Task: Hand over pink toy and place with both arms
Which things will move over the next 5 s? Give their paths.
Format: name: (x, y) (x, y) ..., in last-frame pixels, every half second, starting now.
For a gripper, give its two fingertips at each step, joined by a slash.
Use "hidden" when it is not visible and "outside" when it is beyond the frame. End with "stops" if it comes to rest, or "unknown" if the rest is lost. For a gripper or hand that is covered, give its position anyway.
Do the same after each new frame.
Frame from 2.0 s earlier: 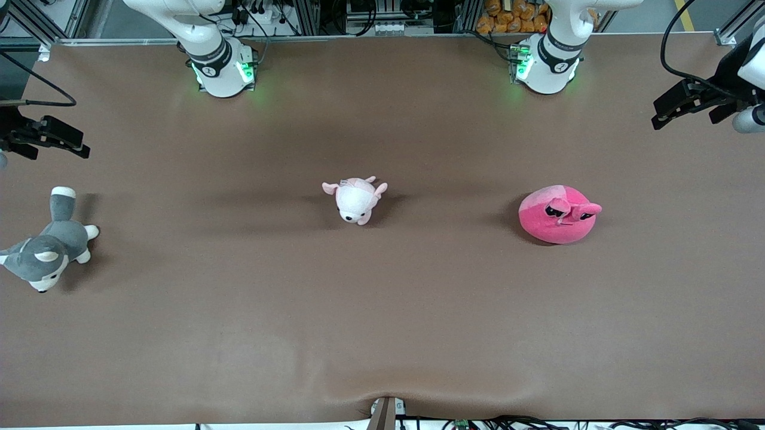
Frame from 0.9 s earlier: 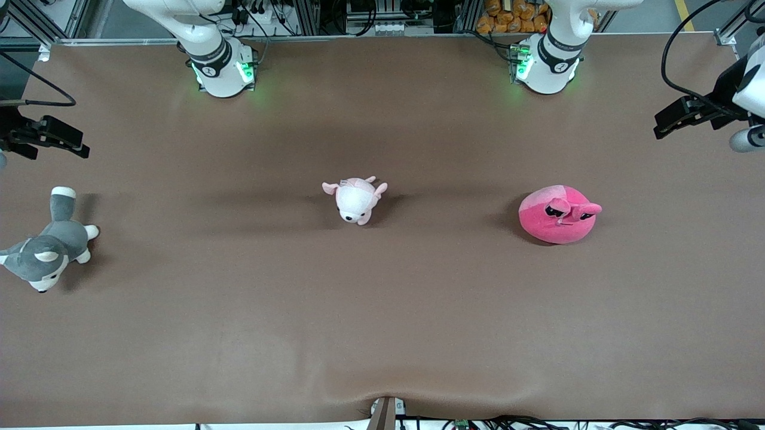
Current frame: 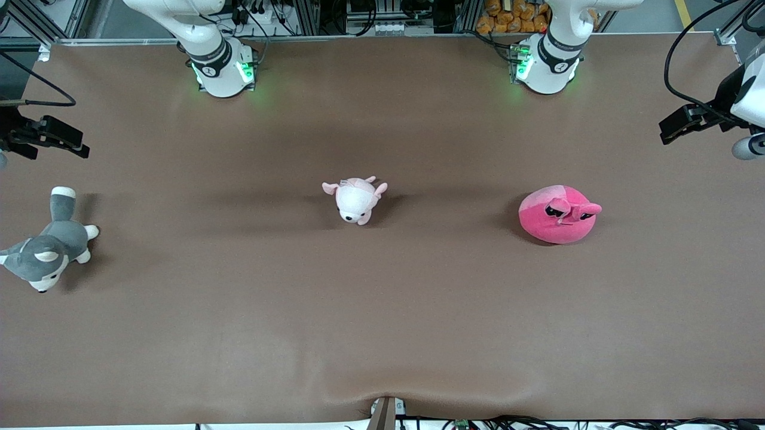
robot's left gripper: (668, 142)/(722, 129) (672, 147)/(726, 132) (682, 159)/(734, 143) (675, 160)/(727, 144) (677, 164)/(724, 144) (680, 165)/(725, 143) (683, 165)/(725, 140) (681, 162)/(723, 137) (683, 162)/(724, 136) (681, 180)/(708, 143) (664, 189)/(685, 150)

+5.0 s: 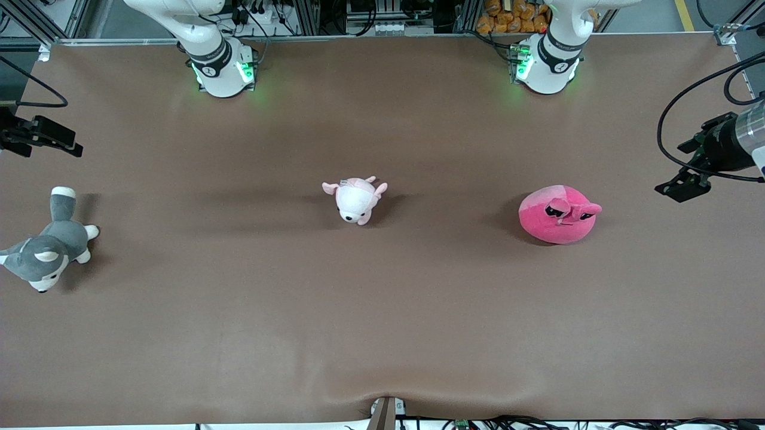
robot's left gripper: (662, 189)/(682, 151) (651, 194)/(665, 153) (635, 208)/(642, 166) (622, 211)/(623, 170) (608, 218)/(607, 180) (599, 216)/(597, 179) (593, 220)/(591, 185) (590, 221)/(588, 190) (587, 215)/(587, 203) (589, 222)/(590, 218) (588, 215)/(589, 211)
robot's right gripper: (31, 152)/(79, 152) (32, 152)/(79, 152) (32, 152)/(79, 152) (32, 153)/(79, 152) (36, 154)/(83, 154) (36, 155)/(84, 154) (37, 155)/(84, 154) (75, 165)/(114, 161) (88, 172)/(125, 167) stops

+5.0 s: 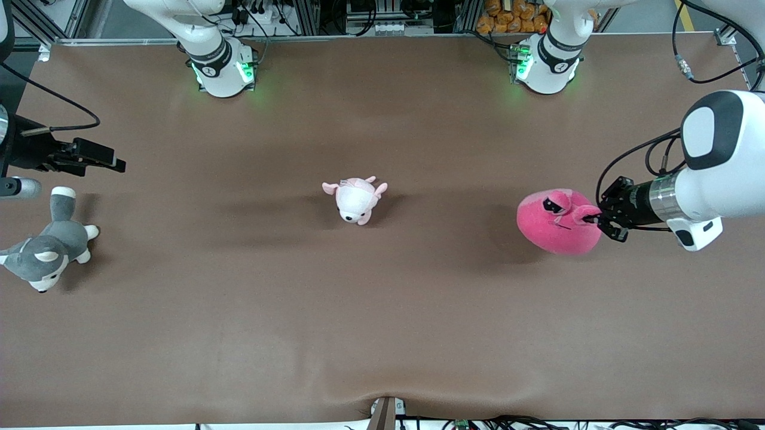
bright pink plush toy: (559, 222) (525, 206) (492, 191) (461, 182) (432, 182) (406, 184) (397, 179) (389, 174) (388, 175) (388, 178) (350, 184)
robot's left gripper: (589, 216)/(590, 211) (553, 195)/(553, 190) (520, 180)/(521, 176) (482, 165)/(483, 160) (450, 162)/(450, 157) (422, 161)/(421, 156) (412, 158)/(411, 153) (403, 151)/(402, 145) (403, 151)/(402, 145) (403, 151)/(402, 146) (418, 167)/(413, 144)
robot's right gripper: (86, 171)/(123, 167) (91, 171)/(128, 167) (119, 161)/(155, 168) (186, 149)/(215, 167) (248, 135)/(273, 161) (306, 115)/(327, 147) (331, 121)/(344, 157) (365, 139)/(378, 175) (367, 141)/(378, 174) (369, 156)/(372, 164) (346, 166)/(347, 172)

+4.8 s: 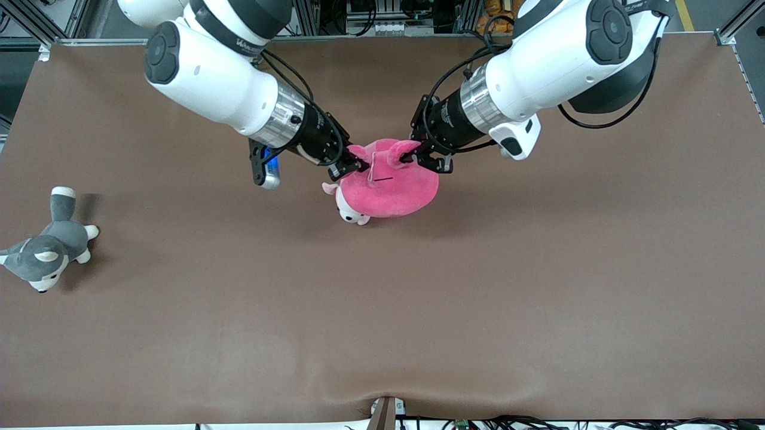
bright pink plush toy: (388, 179) (310, 189) (232, 199) (212, 199) (203, 201) (203, 206) stops
robot's left gripper: (405, 154)/(404, 147) (457, 178)/(456, 139) (576, 184)/(600, 150) (609, 174)/(651, 154) (620, 175)/(668, 158) (620, 174)/(667, 158) (634, 175)/(682, 162) (634, 150)/(683, 139) (636, 138)/(685, 127) (648, 134)/(697, 123) (651, 134)/(700, 123)
robot's right gripper: (365, 160)/(367, 166) (305, 171)/(307, 177) (207, 185)/(209, 190) (175, 186)/(176, 190) (176, 196)/(178, 199) (179, 198)/(182, 205) (146, 188)/(162, 210) (126, 184)/(157, 194) (118, 178)/(155, 181) (86, 170)/(128, 170) (54, 128)/(103, 123)

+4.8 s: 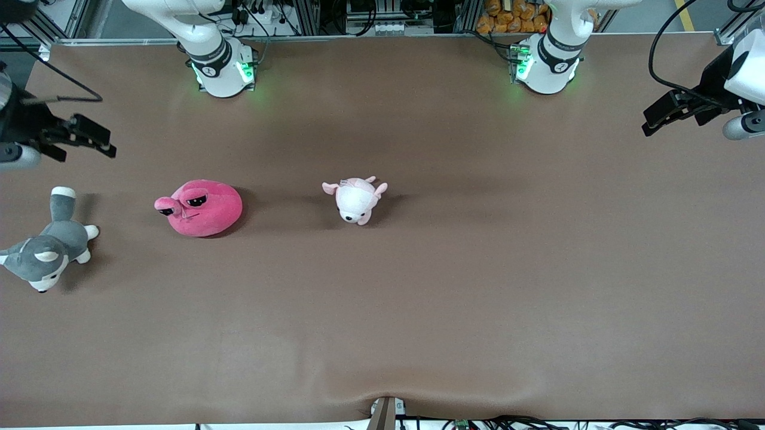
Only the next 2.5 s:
robot's right gripper: (66, 156)/(113, 152) (50, 114)/(99, 115) (53, 114)/(101, 115) (58, 131)/(105, 131) stops

